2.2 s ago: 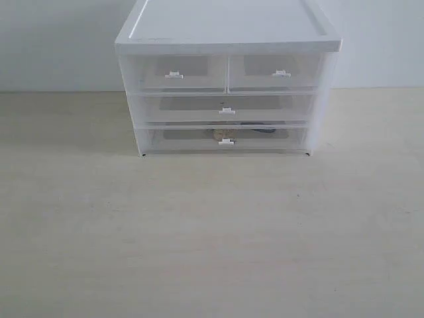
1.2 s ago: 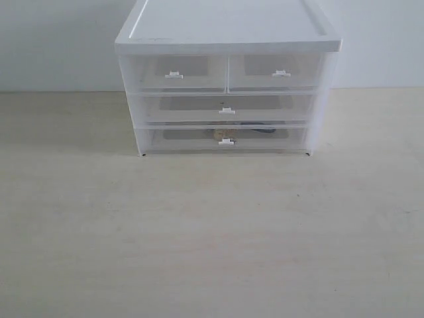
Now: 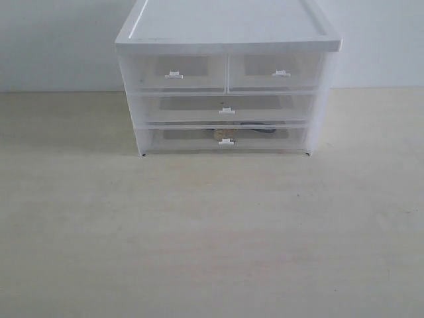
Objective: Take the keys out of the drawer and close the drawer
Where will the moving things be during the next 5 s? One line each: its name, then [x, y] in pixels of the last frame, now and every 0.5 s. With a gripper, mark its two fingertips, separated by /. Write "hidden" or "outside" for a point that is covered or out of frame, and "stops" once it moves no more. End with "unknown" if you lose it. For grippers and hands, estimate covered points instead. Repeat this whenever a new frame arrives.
robot's left gripper: outside [109, 88]/[110, 90] [130, 74]/[132, 75] [130, 70]/[131, 72] [159, 71]/[160, 73] [153, 65]/[154, 67] [153, 66]/[154, 68] [157, 73]/[158, 75] stops
robot's right gripper: outside outside outside [309, 118]/[309, 119] [247, 136]/[247, 136] [229, 141]/[233, 151] [225, 133]/[234, 156] [230, 125]/[239, 149] [227, 132]/[236, 155] [223, 128]/[232, 151] [215, 141]/[231, 158]

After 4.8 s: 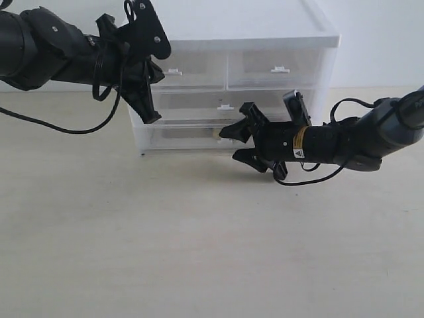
robot's right gripper: [220, 132]/[232, 153] [209, 146]/[225, 162] [203, 160]/[219, 176] [220, 173]/[246, 169] [209, 146]/[235, 143] [210, 151]/[236, 149] [210, 150]/[236, 148] [223, 151]/[226, 151] [207, 153]/[237, 149] [207, 144]/[238, 140] [208, 141]/[225, 138]

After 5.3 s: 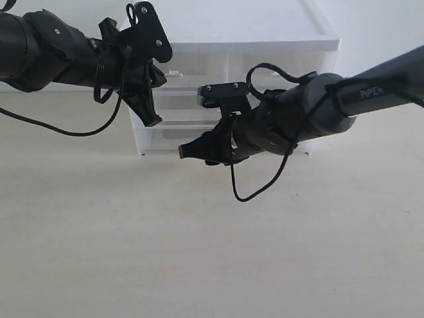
robot's right gripper: [203, 153]/[220, 150] [217, 145]/[234, 147] [211, 133]/[227, 137] [214, 125]/[226, 137] [223, 128]/[236, 138] [219, 141]/[232, 151] [213, 143]/[225, 153] [213, 142]/[226, 151] [215, 136]/[228, 146] [217, 134]/[230, 144] [219, 138]/[226, 144]

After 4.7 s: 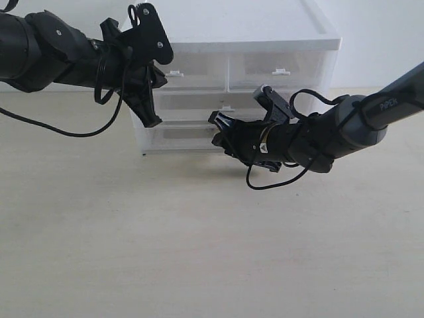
keys with gold charms and black strap: [240, 132] [240, 132] [240, 133] [240, 135] [240, 141] [240, 147] stops
wide clear plastic drawer: [225, 136] [225, 136] [226, 138] [226, 139] [226, 144] [227, 150] [227, 152] stops
robot's left gripper: [160, 78]/[161, 80] [160, 78]/[161, 80] [160, 78]/[161, 80] [160, 78]/[161, 80] [160, 78]/[161, 80] [160, 78]/[161, 80] [161, 80]/[162, 82] [161, 80]/[162, 82] [165, 73]/[166, 75] [178, 134]/[181, 148] [175, 140]/[182, 168]
robot's right gripper: [218, 135]/[229, 144] [219, 139]/[226, 144] [217, 140]/[224, 146] [220, 145]/[228, 151] [218, 153]/[225, 159] [221, 163]/[228, 168] [219, 169]/[219, 169] [205, 182]/[205, 182] [260, 181]/[262, 181] [295, 203]/[335, 192] [294, 202]/[333, 191]

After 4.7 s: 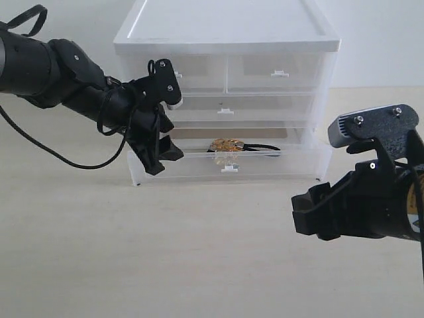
keys with gold charms and black strap: [240, 150] [240, 150] [240, 150] [241, 155] [242, 164] [242, 173] [242, 180] stops
wide clear plastic drawer: [227, 154] [227, 154] [228, 154] [229, 156] [230, 162] [229, 168] [229, 173] stops
robot's left gripper: [172, 130]/[181, 158] [177, 141]/[181, 170] [181, 153]/[184, 174] [184, 167]/[184, 171] [186, 187]/[185, 190] [181, 202]/[181, 205] [175, 202]/[175, 206] [181, 185]/[182, 214] [147, 68]/[164, 89] [164, 83]/[180, 91] [164, 75]/[179, 83]
robot's right gripper: [295, 203]/[334, 192] [292, 204]/[331, 193] [290, 206]/[328, 194] [288, 204]/[327, 192] [287, 203]/[326, 191] [286, 203]/[324, 191] [285, 203]/[323, 189] [284, 202]/[322, 188] [262, 146]/[294, 133] [236, 161]/[262, 146] [231, 181]/[255, 167]

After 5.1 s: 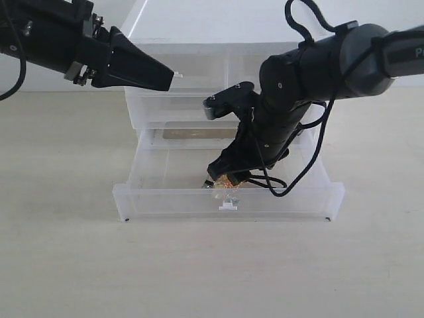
keys with gold charms and black strap: [241, 182] [241, 184] [240, 184] [239, 184] [234, 185] [239, 172] [242, 139] [261, 139] [259, 189] [254, 227] [247, 247]
robot's left gripper: [162, 74]/[177, 82] [162, 73]/[177, 80] [163, 72]/[178, 79] [163, 72]/[178, 79] [166, 65]/[181, 71] [166, 65]/[181, 70] [166, 64]/[181, 71] [166, 63]/[181, 71] [166, 63]/[181, 71] [168, 63]/[182, 70] [171, 115]/[172, 115]
robot's right gripper: [230, 181]/[254, 167] [230, 185]/[254, 173] [229, 183]/[252, 172] [227, 182]/[250, 171] [237, 178]/[241, 176] [237, 156]/[241, 154] [232, 113]/[237, 110] [248, 104]/[255, 102] [241, 177]/[247, 174] [223, 199]/[257, 184] [256, 221]/[256, 221]

